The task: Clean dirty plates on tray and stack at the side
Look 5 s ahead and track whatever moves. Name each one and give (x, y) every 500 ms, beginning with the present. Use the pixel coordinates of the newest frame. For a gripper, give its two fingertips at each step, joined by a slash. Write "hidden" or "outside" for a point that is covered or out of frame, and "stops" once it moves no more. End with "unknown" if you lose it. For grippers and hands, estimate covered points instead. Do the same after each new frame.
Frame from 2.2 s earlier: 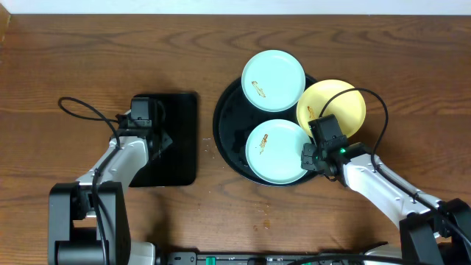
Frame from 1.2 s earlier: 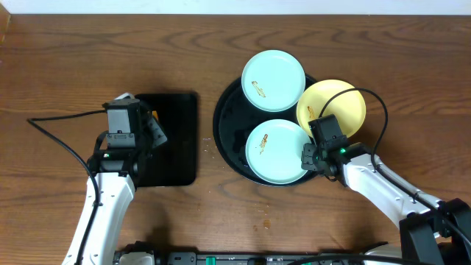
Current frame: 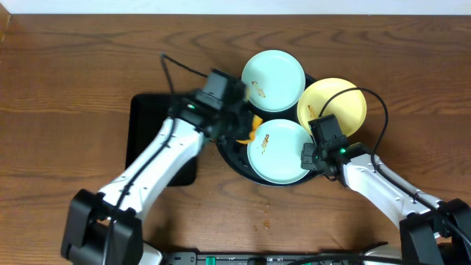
orange and green sponge: (248, 129) (261, 131) (262, 133) (263, 135) (263, 137) (264, 139) (266, 143) (271, 131) (257, 122) (175, 126) (152, 138)
robot's left gripper: (246, 127)/(251, 128) (259, 128)/(264, 129) (262, 127)/(266, 129) (261, 134)/(265, 135) (262, 137)/(266, 138) (261, 138)/(265, 140) (264, 145)/(267, 147) (270, 162)/(273, 163) (257, 106)/(261, 107) (169, 127)/(173, 126) (148, 136)/(152, 135)

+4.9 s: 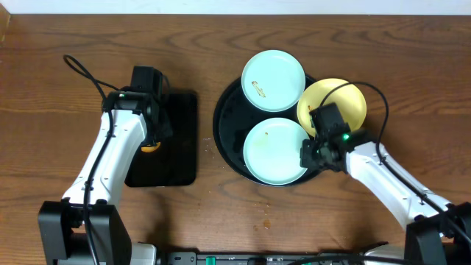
light green plate: (277, 151) (275, 151) (276, 150) (276, 151) (275, 149) (280, 134) (281, 117) (276, 125) (273, 146) (272, 157) (272, 154)
orange and green sponge: (152, 138) (153, 138) (153, 138) (153, 138) (153, 138) (153, 138) (153, 138) (163, 133) (179, 123) (201, 119) (230, 122)
robot's left gripper: (148, 136)/(152, 135) (148, 136)/(152, 135) (149, 136)/(154, 135) (149, 137)/(154, 136) (149, 137)/(153, 136) (149, 137)/(153, 136) (149, 137)/(153, 136) (149, 137)/(153, 136) (158, 132)/(162, 131) (214, 120)/(217, 120) (242, 128)/(245, 129)
robot's right gripper: (309, 158)/(309, 158) (312, 149)/(312, 149) (310, 148)/(321, 150) (306, 163)/(312, 165) (305, 158)/(305, 158) (314, 121)/(314, 121) (299, 106)/(299, 106) (295, 106)/(295, 106) (308, 133)/(308, 133) (300, 152)/(300, 152) (303, 145)/(303, 145)

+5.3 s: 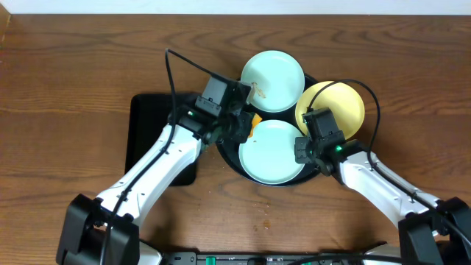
light green plate: (272, 152) (272, 152) (272, 152) (272, 152) (273, 152) (274, 152) (274, 152) (274, 152) (275, 152) (277, 153) (293, 133)
orange and green sponge: (247, 124) (257, 131) (259, 135) (257, 136) (253, 142) (256, 149) (257, 150) (242, 110) (179, 125) (177, 131) (177, 133)
robot's left gripper: (245, 123)/(249, 124) (256, 128)/(259, 129) (258, 134)/(261, 136) (255, 136)/(258, 138) (251, 143)/(254, 144) (256, 152)/(259, 153) (263, 152)/(266, 153) (234, 108)/(237, 109) (182, 122)/(186, 122) (177, 130)/(180, 129) (175, 132)/(179, 131)
robot's right gripper: (305, 145)/(305, 145) (305, 146)/(305, 146) (305, 146)/(305, 146) (305, 147)/(305, 147) (305, 147)/(305, 147) (306, 147)/(306, 147) (306, 147)/(306, 147) (304, 152)/(312, 152) (306, 159)/(311, 161) (311, 158)/(311, 158) (333, 118)/(333, 118)

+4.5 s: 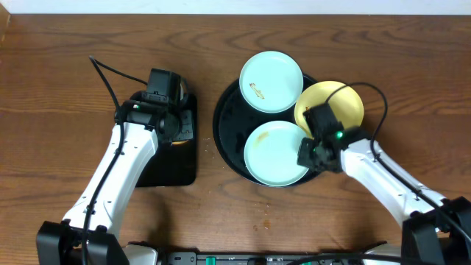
light green plate: (277, 153) (293, 133) (301, 115) (289, 104) (305, 98) (349, 93) (387, 96) (401, 98) stops
yellow plate: (329, 112) (329, 112) (329, 112) (329, 112) (329, 112) (329, 112) (329, 112) (329, 112) (329, 112) (329, 112) (315, 122)
robot's right gripper: (311, 158)/(311, 158) (333, 118)/(333, 118) (317, 102)/(317, 102) (306, 97)/(306, 97) (319, 90)/(319, 90) (445, 88)/(445, 88) (441, 101)/(449, 107) (412, 97)/(430, 107) (349, 95)/(370, 93) (355, 107)/(371, 106) (358, 114)/(366, 115)

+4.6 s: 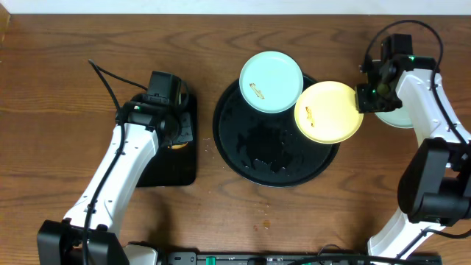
yellow plate: (329, 112) (311, 124) (294, 136) (281, 144) (276, 145) (270, 146) stops
orange and green sponge: (178, 135) (178, 135) (178, 135) (181, 133) (188, 130) (194, 127) (201, 126) (214, 124) (242, 130) (252, 133) (251, 132)
robot's left gripper: (175, 133)/(179, 133) (175, 133)/(179, 133) (175, 133)/(179, 133) (175, 133)/(179, 132) (190, 123)/(193, 122) (197, 124)/(201, 124) (200, 123)/(204, 123) (211, 121)/(215, 121) (245, 127)/(248, 128) (255, 129)/(258, 130) (249, 125)/(252, 126)
robot's right gripper: (359, 107)/(372, 107) (361, 115)/(362, 115) (340, 136)/(340, 136) (295, 144)/(299, 144) (298, 136)/(299, 136) (298, 149)/(302, 150) (298, 133)/(303, 133) (299, 140)/(299, 140) (301, 144)/(301, 144) stops

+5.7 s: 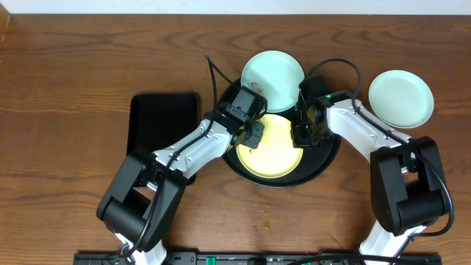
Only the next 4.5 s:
orange and green sponge: (249, 132) (250, 134) (252, 137) (254, 143) (264, 127) (237, 114) (178, 126) (164, 133) (161, 138) (158, 144)
robot's left gripper: (248, 131)/(251, 133) (250, 134)/(253, 135) (250, 139)/(253, 140) (252, 147)/(255, 148) (261, 142)/(264, 143) (241, 108)/(245, 108) (169, 122)/(173, 122) (150, 142)/(172, 138) (146, 145)/(171, 140) (144, 129)/(161, 125)

